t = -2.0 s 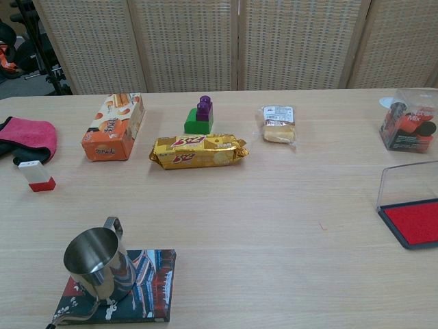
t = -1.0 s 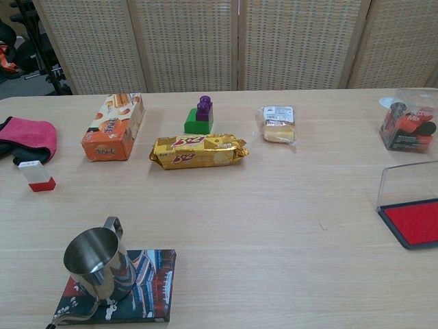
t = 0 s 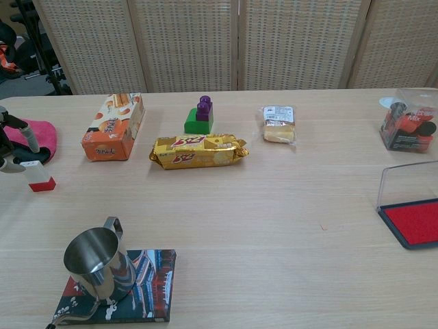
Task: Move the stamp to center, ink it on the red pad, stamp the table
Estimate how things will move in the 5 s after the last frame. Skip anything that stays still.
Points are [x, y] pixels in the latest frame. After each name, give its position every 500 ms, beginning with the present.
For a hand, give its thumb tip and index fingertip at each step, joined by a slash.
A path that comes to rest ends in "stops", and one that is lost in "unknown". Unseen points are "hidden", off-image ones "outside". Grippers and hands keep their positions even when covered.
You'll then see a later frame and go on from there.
white and red stamp: [38, 176] [38, 176] [38, 176] [46, 167] [92, 152] [167, 158] [217, 179] [211, 182] [214, 190] [214, 195] [214, 197]
left robot hand: [23, 167]/[36, 151] [23, 167]/[31, 156] [29, 171]/[34, 162] [38, 162]/[42, 154] [84, 145]/[89, 136] [160, 150]/[163, 140] [214, 173]/[214, 162] [209, 177]/[209, 167] [210, 184]/[211, 174] [211, 191]/[212, 177] [200, 175]/[204, 145]

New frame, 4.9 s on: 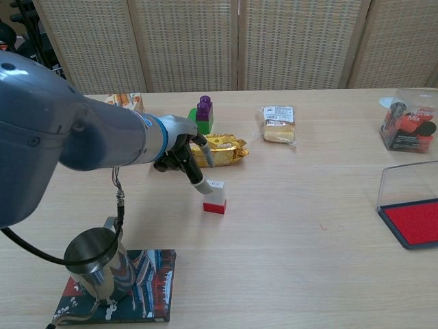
left robot hand: [210, 191]/[212, 166] [158, 109]/[170, 62] [32, 71]/[38, 17] outside outside outside outside outside outside outside outside
right robot hand: outside outside outside outside [329, 123]/[302, 60] [253, 167]/[240, 122] [246, 190]/[242, 162] [233, 199]/[233, 174] [226, 195]/[228, 180] [218, 195]/[222, 182] [214, 193]/[216, 179]

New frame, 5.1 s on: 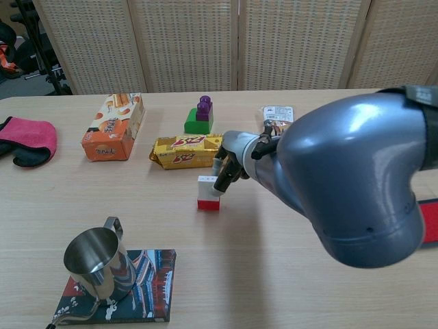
white and red stamp: [209, 193] [220, 141] [351, 132] [396, 175] [416, 197] [423, 203] [424, 207] [424, 206] [419, 193] [397, 175] [350, 203]
right robot hand: [213, 193]/[215, 178] [224, 137]/[227, 123] [361, 128]/[358, 113] [407, 173]/[402, 158] [426, 196]/[422, 182] [434, 201]/[429, 187] [435, 205]/[430, 192] [434, 205]/[429, 192] [431, 191]/[428, 177] [411, 175]/[406, 158] [361, 201]/[356, 187]

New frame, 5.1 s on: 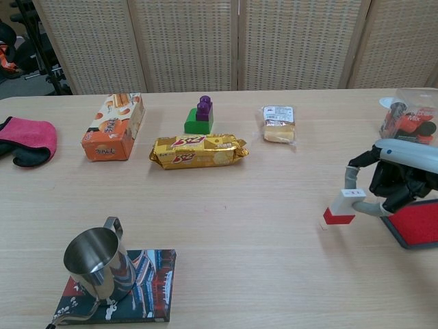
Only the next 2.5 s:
white and red stamp: [344, 206] [337, 218] [335, 224] stops
right robot hand: [354, 205]/[350, 191] [345, 217]/[341, 204] [344, 222]/[339, 209] [345, 230]/[336, 210] [372, 208]/[352, 172] [420, 160]/[387, 103]

